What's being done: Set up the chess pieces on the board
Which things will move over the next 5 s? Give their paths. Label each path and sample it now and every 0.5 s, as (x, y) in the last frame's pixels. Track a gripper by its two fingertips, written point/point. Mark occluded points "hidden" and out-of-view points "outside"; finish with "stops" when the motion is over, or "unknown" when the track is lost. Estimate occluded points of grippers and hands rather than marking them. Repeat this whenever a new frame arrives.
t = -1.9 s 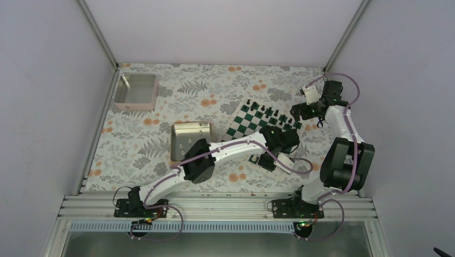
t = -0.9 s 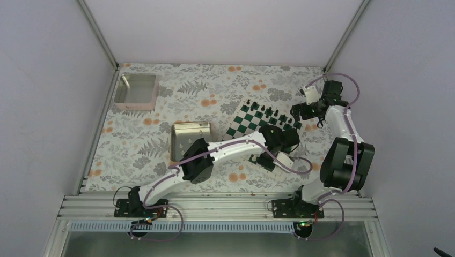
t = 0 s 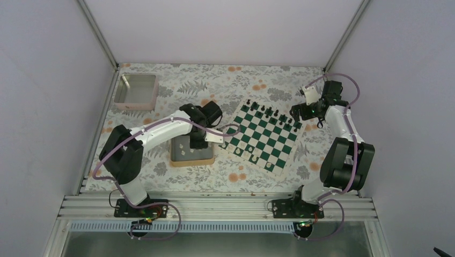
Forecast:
robot's left gripper: (201, 139)/(201, 147) (201, 139)/(201, 147) (200, 142)/(200, 148) (200, 144)/(200, 145) (239, 135)/(238, 137) (262, 156)/(261, 158) (264, 163)/(263, 165) stops

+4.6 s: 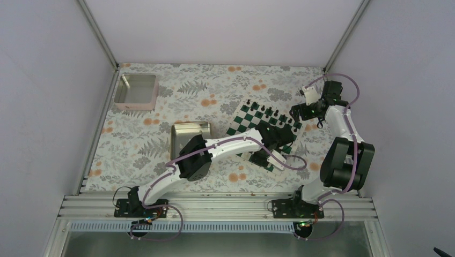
robot's left gripper: (263, 160)/(262, 163) (263, 160)/(261, 163) (262, 152)/(259, 159) (196, 125)/(196, 133) (202, 129)/(202, 136) (207, 134)/(207, 141) (209, 137)/(209, 143) (209, 138)/(209, 145) stops

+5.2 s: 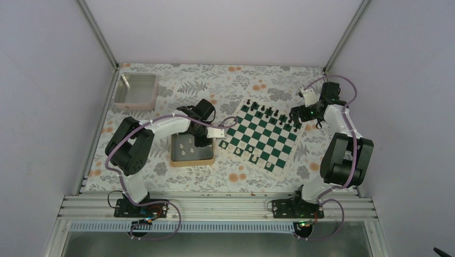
robot's left gripper: (211, 141)/(211, 144) (205, 141)/(205, 143) (240, 127)/(239, 130) (273, 156)/(271, 159) (283, 170)/(281, 173) (280, 171)/(278, 174) (280, 170)/(278, 173) (280, 168)/(278, 172) (276, 150)/(272, 159) (205, 123)/(205, 132) (150, 95)/(166, 112)
robot's right gripper: (290, 115)/(309, 111) (290, 115)/(308, 111) (290, 115)/(309, 110) (294, 112)/(313, 108) (295, 111)/(314, 107) (295, 111)/(314, 107) (295, 111)/(314, 107) (294, 111)/(313, 107) (295, 110)/(314, 106) (293, 104)/(312, 99) (231, 112)/(242, 94)

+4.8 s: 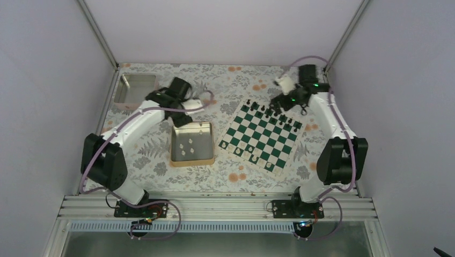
robot's left gripper: (183, 109)/(187, 121) (137, 100)/(156, 114) (123, 97)/(145, 106) (124, 98)/(145, 108) stops
robot's right gripper: (269, 106)/(286, 95) (202, 135)/(206, 119) (193, 144)/(196, 130) (188, 145)/(190, 134) (189, 143)/(190, 137) (188, 141)/(190, 136) (190, 142)/(190, 139) (192, 131)/(192, 129) (228, 121)/(228, 120) (229, 129)/(229, 128) (227, 132)/(228, 131)

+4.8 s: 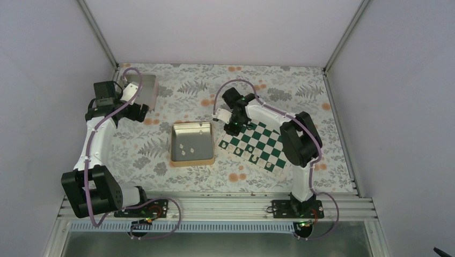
robot's right gripper: (228, 133)/(228, 132) (226, 133)/(226, 132) (226, 136)/(226, 135) (226, 138)/(227, 136) (223, 134)/(226, 128) (197, 132)/(199, 125) (202, 136)/(204, 129) (200, 134)/(202, 128) (201, 133)/(202, 130) (199, 130)/(199, 129) (203, 120)/(203, 119)

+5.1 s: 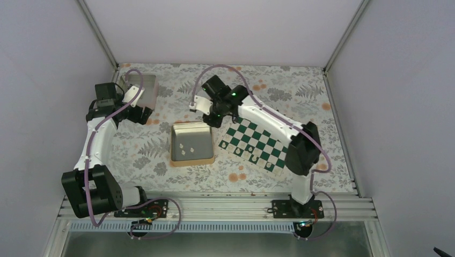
robot's right gripper: (206, 120)/(206, 119) (234, 133)/(234, 132) (235, 136)/(235, 135) (235, 138)/(235, 137) (235, 138)/(236, 137) (235, 140)/(236, 138) (235, 142)/(238, 136) (209, 127)/(212, 119) (194, 151)/(196, 143) stops

